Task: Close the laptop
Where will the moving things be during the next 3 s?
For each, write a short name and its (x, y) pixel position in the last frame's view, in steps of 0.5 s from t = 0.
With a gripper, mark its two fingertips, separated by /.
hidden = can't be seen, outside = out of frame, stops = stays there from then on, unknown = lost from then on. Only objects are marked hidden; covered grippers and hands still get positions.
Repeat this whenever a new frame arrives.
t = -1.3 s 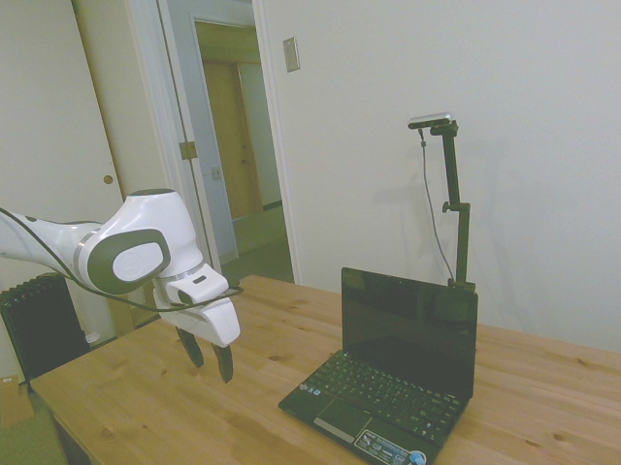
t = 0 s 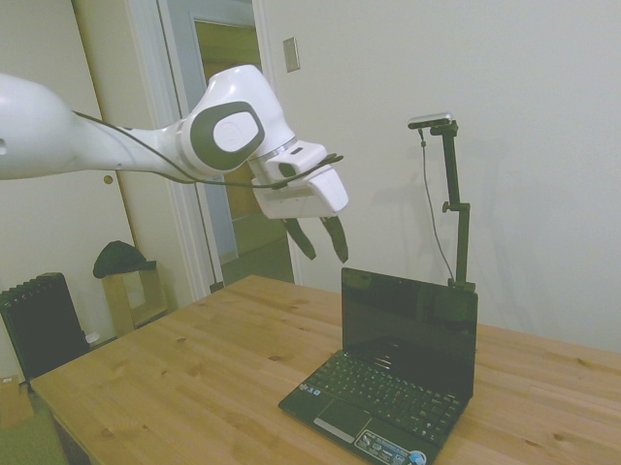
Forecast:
black laptop: (391, 369) (391, 369) (391, 369) (391, 369) (391, 369) (385, 377) (380, 386)
gripper: (344, 258)/(315, 256) (404, 241)/(373, 238) (427, 262)/(396, 255) (440, 278)/(412, 269) (433, 283)/(420, 279) (410, 289)/(409, 288) (382, 313)/(382, 313)

